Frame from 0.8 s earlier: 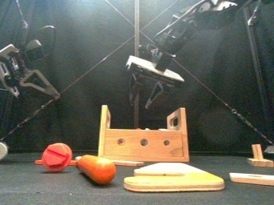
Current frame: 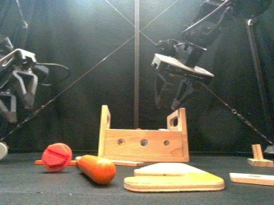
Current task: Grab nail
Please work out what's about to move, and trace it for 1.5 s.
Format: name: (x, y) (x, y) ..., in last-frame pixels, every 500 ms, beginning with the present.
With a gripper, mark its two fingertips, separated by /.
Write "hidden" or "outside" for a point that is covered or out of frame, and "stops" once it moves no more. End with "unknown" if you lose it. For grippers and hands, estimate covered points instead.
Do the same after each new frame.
left gripper: (30, 110)/(13, 123) (13, 123)/(14, 123) (20, 137)/(24, 132) (14, 151)/(20, 144)
right gripper: (158, 108)/(173, 109) (157, 111)/(172, 112) (157, 116)/(173, 116) (158, 117)/(173, 116)

